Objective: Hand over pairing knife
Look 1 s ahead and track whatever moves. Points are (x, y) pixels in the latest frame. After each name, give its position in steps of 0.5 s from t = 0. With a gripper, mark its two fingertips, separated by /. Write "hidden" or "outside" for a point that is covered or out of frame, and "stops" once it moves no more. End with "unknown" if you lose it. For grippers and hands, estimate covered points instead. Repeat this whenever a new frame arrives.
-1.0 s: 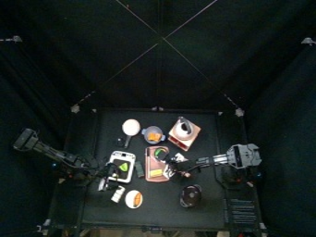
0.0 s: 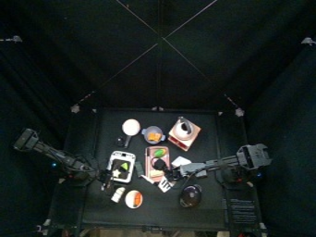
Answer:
left gripper: (112, 195)/(116, 189) (113, 192)/(122, 188) (118, 192)/(129, 185)

